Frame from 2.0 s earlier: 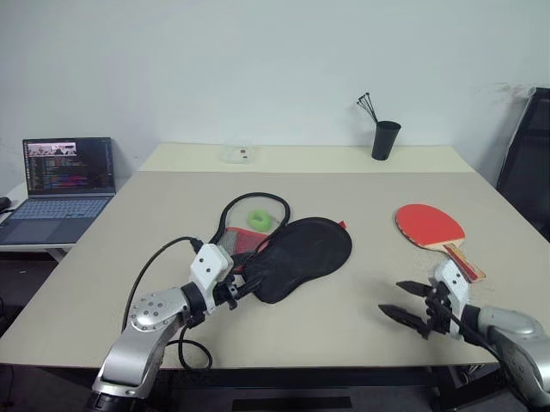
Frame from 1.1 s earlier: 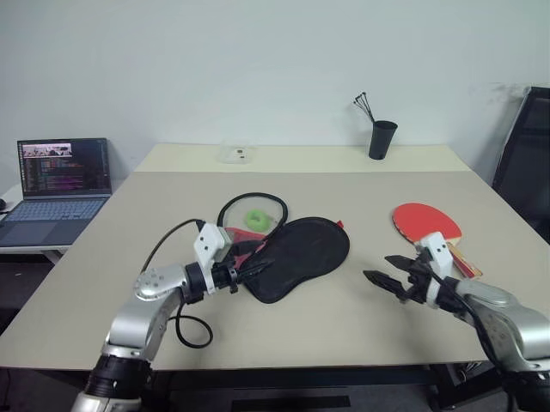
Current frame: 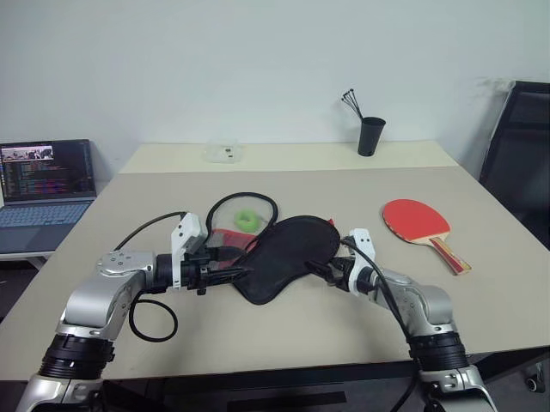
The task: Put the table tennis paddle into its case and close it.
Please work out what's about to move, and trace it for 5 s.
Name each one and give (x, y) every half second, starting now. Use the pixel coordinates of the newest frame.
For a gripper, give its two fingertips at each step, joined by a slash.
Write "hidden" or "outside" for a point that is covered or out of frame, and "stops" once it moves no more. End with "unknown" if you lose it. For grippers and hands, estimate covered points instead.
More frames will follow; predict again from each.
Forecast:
red and black paddle case: (271, 245) (273, 242) (281, 239) (309, 240) (316, 236) stops
red table tennis paddle: (422, 228) (425, 229) (427, 230) (427, 229) (427, 229) (427, 229) (428, 229) (427, 229) (421, 228) (400, 224) (364, 220)
green ring zipper pull: (247, 221) (250, 220) (256, 220) (271, 221) (277, 221) stops
left gripper: (253, 270)/(247, 252) (255, 271)/(249, 253) (260, 276)/(254, 257) (268, 281)/(261, 261) (278, 284)/(272, 263) (281, 283)/(274, 262) (289, 274)/(283, 253) (302, 257)/(296, 235) (312, 251)/(307, 229) (300, 255)/(294, 235) (287, 260)/(280, 240)
right gripper: (305, 263)/(327, 260) (300, 265)/(311, 263) (309, 264)/(313, 261) (352, 260)/(354, 256) (367, 249)/(370, 246) (370, 239)/(372, 236) (390, 234)/(400, 231) (432, 238)/(460, 234) (424, 245)/(444, 239) (404, 244)/(414, 239) (366, 241)/(376, 238)

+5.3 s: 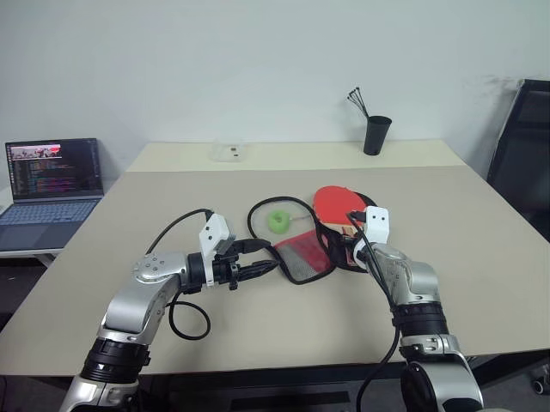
left gripper: (279, 263)/(272, 243) (279, 263)/(271, 243) (280, 264)/(271, 244) (280, 264)/(271, 244) (281, 264)/(271, 245) (282, 264)/(272, 245) (282, 264)/(272, 245) (278, 265)/(268, 246) (273, 265)/(263, 248) (268, 266)/(259, 249) (256, 257)/(252, 250)
right gripper: (343, 239)/(353, 237) (347, 240)/(358, 238) (344, 236)/(361, 232) (339, 224)/(368, 220) (344, 232)/(367, 228) (342, 235)/(363, 230) (338, 238)/(359, 233) (333, 241)/(356, 232) (327, 242)/(353, 231) (321, 244)/(350, 230) (334, 247)/(358, 229)

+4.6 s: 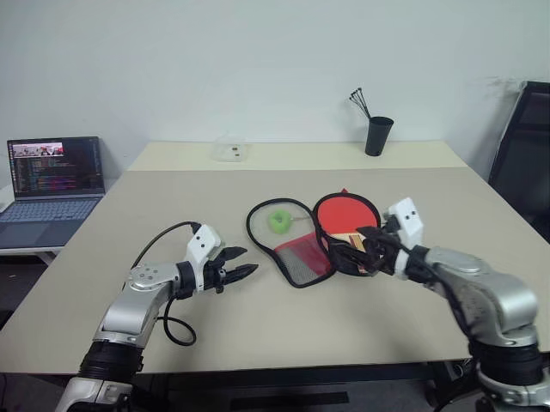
red and black paddle case: (315, 237) (315, 237) (325, 235) (343, 233) (347, 231) (346, 232) (342, 231) (332, 230) (308, 239) (306, 259) (316, 281)
red table tennis paddle: (348, 225) (348, 225) (349, 225) (351, 225) (348, 224) (347, 225) (343, 224) (332, 224) (309, 232) (307, 250) (317, 269)
green ring zipper pull: (279, 221) (279, 221) hidden hidden hidden (277, 223) (274, 223) (266, 224) (257, 225) (254, 233) (259, 239)
left gripper: (259, 265)/(248, 250) (256, 255)/(253, 250) (288, 239)/(286, 237) (335, 216)/(332, 214) (329, 209)/(326, 207) (298, 212)/(296, 210) (287, 211)/(286, 208) (278, 221)/(277, 219) (259, 272)/(257, 269) (252, 298)/(251, 295) (254, 308)/(252, 305)
right gripper: (329, 245)/(356, 228) (335, 248)/(359, 229) (353, 249)/(378, 232) (381, 250)/(408, 235) (382, 238)/(409, 229) (369, 232)/(394, 228) (356, 240)/(379, 235) (345, 242)/(354, 238) (319, 251)/(323, 248) (319, 270)/(323, 267) (332, 293)/(335, 289)

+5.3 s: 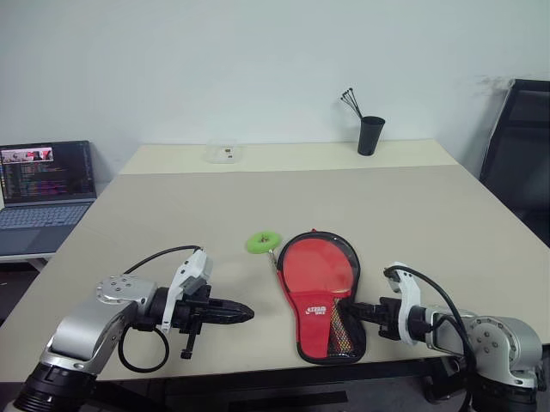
green ring zipper pull: (263, 242) (260, 242) (262, 241) (264, 241) (266, 240) (268, 239) (276, 237) (293, 229) (309, 222) (327, 217) (345, 218)
left gripper: (254, 315)/(253, 312) (253, 311)/(251, 308) (248, 277)/(246, 274) (258, 255)/(246, 246) (269, 244)/(250, 232) (270, 244)/(259, 236) (275, 240)/(272, 237) (292, 231)/(289, 228) (309, 222)/(306, 219) (327, 217)/(324, 213) (345, 216)/(341, 213)
right gripper: (339, 307)/(342, 303) (335, 300)/(339, 296) (324, 280)/(340, 264) (306, 278)/(325, 258) (295, 280)/(315, 260) (295, 277)/(316, 257) (295, 275)/(317, 256) (296, 284)/(319, 264) (298, 293)/(321, 272) (293, 299)/(318, 278) (290, 302)/(315, 281)

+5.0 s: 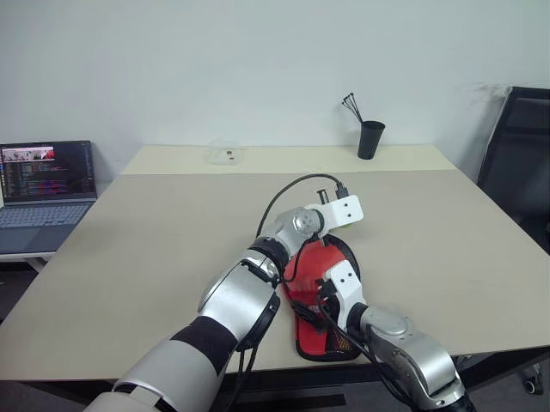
red and black paddle case: (321, 294) (322, 294) (322, 294) (323, 294) (323, 294) (323, 294) (323, 294) (326, 295) (331, 296) stops
red table tennis paddle: (321, 280) (322, 280) (322, 280) (322, 280) (322, 280) (322, 280) (322, 280) (326, 280) (331, 281) stops
green ring zipper pull: (345, 218) (343, 230) (342, 237) (341, 237) (340, 236) (339, 234) (341, 234) (361, 248) (382, 273) (392, 313) (394, 366)
left gripper: (345, 216)/(341, 213) (341, 215)/(326, 202) (330, 220)/(307, 200) (327, 245)/(307, 222) (325, 266)/(309, 241) (334, 275)/(319, 246) (349, 286)/(333, 253) (343, 280)/(329, 250) (341, 278)/(328, 250) (348, 281)/(334, 252) (353, 283)/(340, 254)
right gripper: (290, 302)/(315, 281) (292, 302)/(316, 281) (300, 299)/(323, 280) (311, 269)/(334, 253) (323, 244)/(343, 232) (332, 241)/(344, 233) (338, 239)/(343, 236) (360, 255)/(364, 251) (380, 281)/(384, 277) (392, 322)/(395, 316) (395, 379)/(398, 373)

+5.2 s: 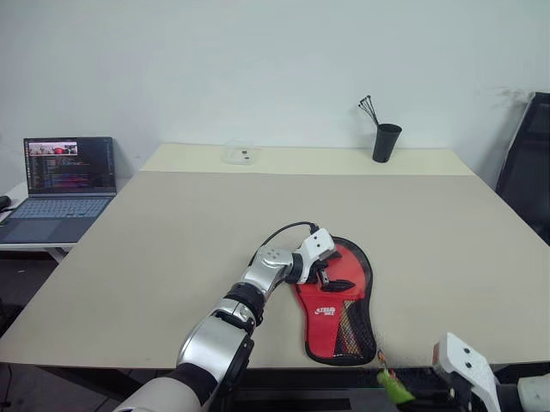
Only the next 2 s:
green ring zipper pull: (395, 388) (381, 400) (382, 387) (378, 390) (376, 393)
left gripper: (356, 284)/(342, 255) (357, 285)/(343, 256) (355, 284)/(342, 255) (317, 278)/(303, 250) (289, 276)/(272, 251)
right gripper: (396, 403)/(400, 396) (384, 410)/(388, 407) (382, 404)/(385, 367) (376, 307)/(386, 279) (365, 251)/(378, 232)

